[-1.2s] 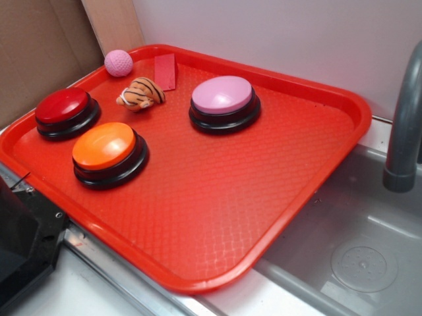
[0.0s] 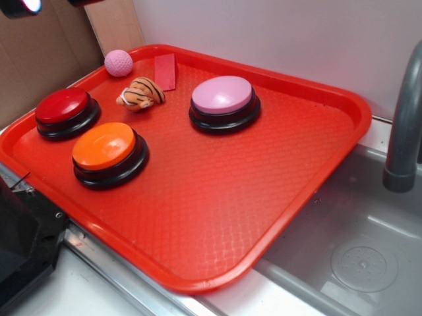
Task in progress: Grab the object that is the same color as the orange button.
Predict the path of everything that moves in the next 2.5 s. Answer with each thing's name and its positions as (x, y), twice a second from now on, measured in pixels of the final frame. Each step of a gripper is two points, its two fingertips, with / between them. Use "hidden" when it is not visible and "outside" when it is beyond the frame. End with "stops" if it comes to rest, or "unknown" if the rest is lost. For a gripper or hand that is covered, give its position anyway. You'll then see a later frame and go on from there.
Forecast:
orange striped plush tiger: (141, 94) (141, 94) (141, 94) (144, 95) (138, 94) (128, 56)
robot's right gripper: (45, 24)/(96, 15) (83, 56)/(130, 44) (118, 90)/(160, 79) (140, 111)/(181, 101) (146, 115)/(178, 108) (141, 82)/(171, 79)

